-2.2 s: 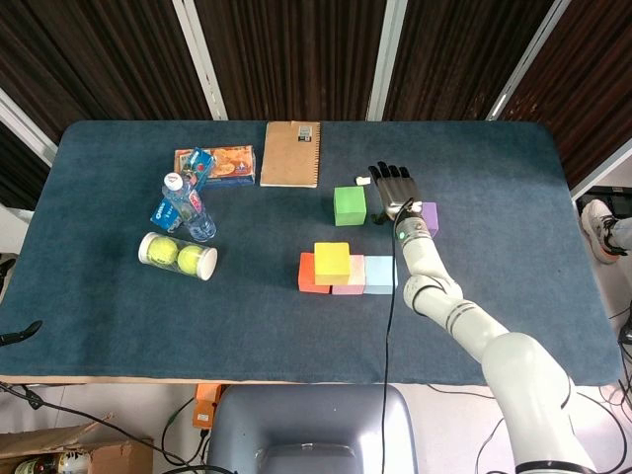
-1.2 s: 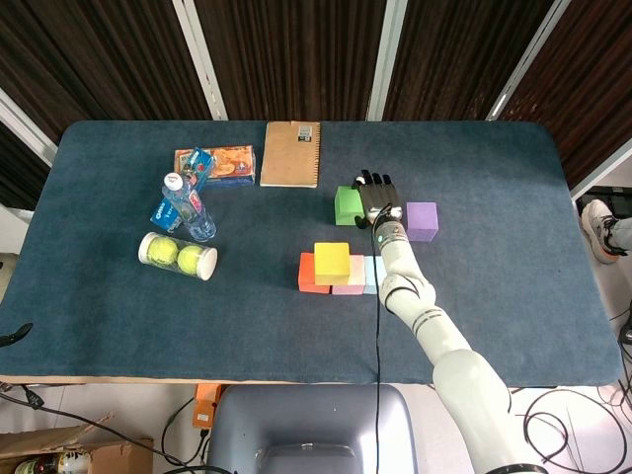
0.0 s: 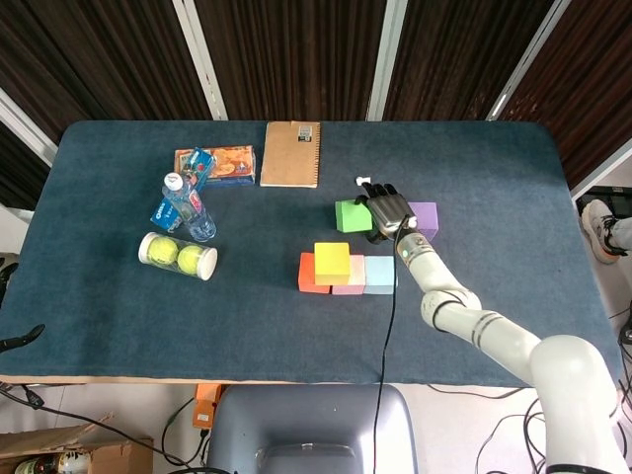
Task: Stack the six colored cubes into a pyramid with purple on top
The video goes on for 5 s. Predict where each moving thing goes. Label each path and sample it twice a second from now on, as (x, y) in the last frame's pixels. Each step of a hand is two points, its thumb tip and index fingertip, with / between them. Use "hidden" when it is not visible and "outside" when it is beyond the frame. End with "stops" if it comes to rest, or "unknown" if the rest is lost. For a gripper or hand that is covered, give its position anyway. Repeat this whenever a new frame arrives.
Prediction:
green cube: (354, 216) (358, 236) (358, 236) (358, 236) (357, 237) (357, 238) (362, 228) (397, 241) (420, 246) (397, 247) (386, 255)
right robot hand: (369, 236)/(357, 201) (413, 243)/(407, 221) (401, 234)/(377, 181) (391, 243)/(365, 199) (374, 249)/(349, 207) (369, 250)/(350, 216) (376, 239)/(361, 203) (408, 257)/(399, 215) (428, 264)/(428, 221) (405, 264)/(408, 223) (395, 272)/(400, 231)
left robot hand: (43, 326)/(17, 265) (48, 326)/(23, 264) (44, 325)/(16, 264) (42, 322)/(14, 262) (42, 322)/(13, 261) (32, 323)/(9, 259) (32, 326)/(9, 262) (34, 338)/(14, 275) (30, 348)/(10, 285) (24, 350)/(3, 287) (21, 350)/(1, 288)

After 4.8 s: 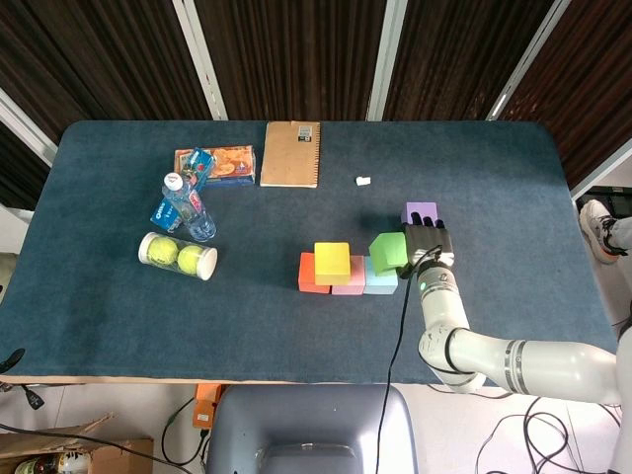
green cube: (389, 254) (381, 257) (375, 260) (373, 261) (375, 261) (375, 261) (375, 261) (374, 261) (375, 261) stops
right robot hand: (399, 271)/(403, 229) (390, 274)/(394, 233) (383, 277)/(387, 236) (381, 277)/(385, 232) (394, 268)/(394, 215) (396, 280)/(395, 222) (394, 280)/(387, 226) (391, 274)/(386, 236) (391, 276)/(385, 237) (393, 276)/(389, 237) (395, 277)/(395, 239)

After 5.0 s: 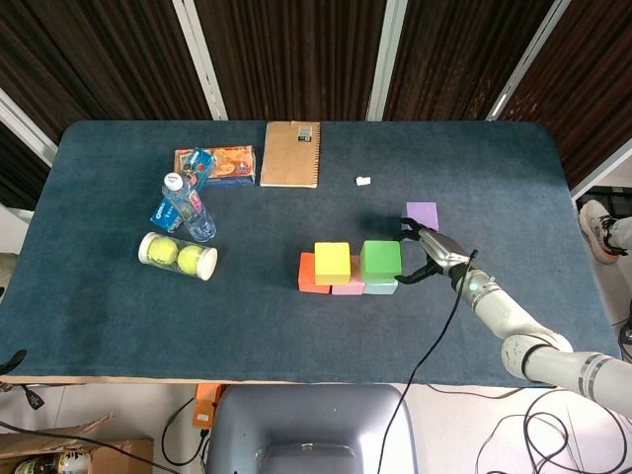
right robot hand: (395, 277)/(395, 239) (389, 278)/(388, 240) (384, 279)/(382, 242) (384, 279)/(382, 242) (386, 280)/(387, 228) (425, 256)/(427, 196) (454, 239)/(457, 180) (452, 237)/(454, 182) (433, 238)/(433, 187) (424, 238)/(424, 199) (422, 230)/(426, 198)

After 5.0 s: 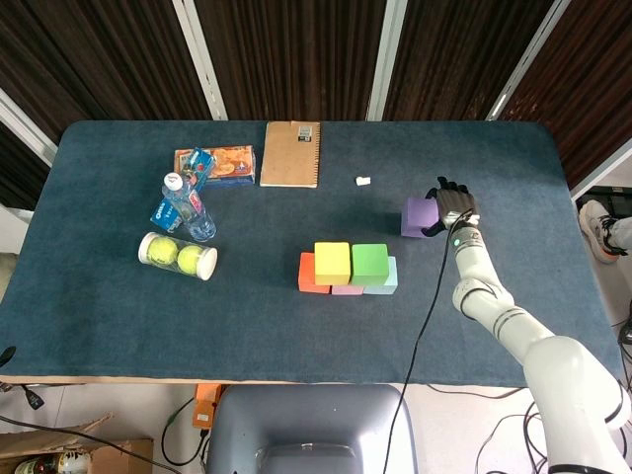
purple cube: (421, 217) (421, 219) (405, 224) (373, 238) (373, 248) (367, 252) (363, 249) stops
right robot hand: (422, 230)/(426, 198) (426, 235)/(428, 197) (412, 242)/(412, 199) (380, 255)/(378, 213) (378, 265)/(379, 223) (371, 268)/(372, 227) (366, 265)/(368, 224) (364, 266)/(365, 225) (361, 268)/(361, 213) (373, 265)/(370, 203) (483, 299)/(488, 235)
left robot hand: (15, 348)/(0, 286) (22, 352)/(0, 290) (20, 358)/(0, 295) (13, 363)/(0, 301) (6, 363)/(0, 302) (4, 365)/(0, 304) (3, 364)/(0, 304) (1, 364)/(0, 304) outside (2, 361)/(0, 304) (31, 370)/(2, 312)

